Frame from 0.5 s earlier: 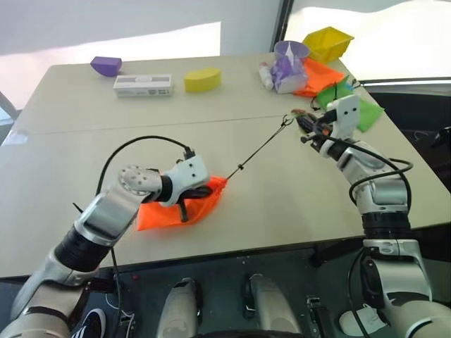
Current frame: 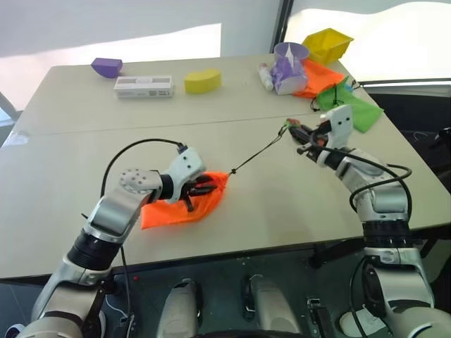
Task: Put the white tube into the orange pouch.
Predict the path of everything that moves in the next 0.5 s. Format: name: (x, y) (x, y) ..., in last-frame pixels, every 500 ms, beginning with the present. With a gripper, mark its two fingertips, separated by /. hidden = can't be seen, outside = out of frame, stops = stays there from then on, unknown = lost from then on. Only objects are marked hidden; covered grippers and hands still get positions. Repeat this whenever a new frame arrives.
green drawstring pull ring: (292, 127) (279, 180)
left gripper: (213, 179)/(217, 187) (160, 148)/(181, 166)
right gripper: (293, 123)/(289, 128) (313, 154)/(296, 177)

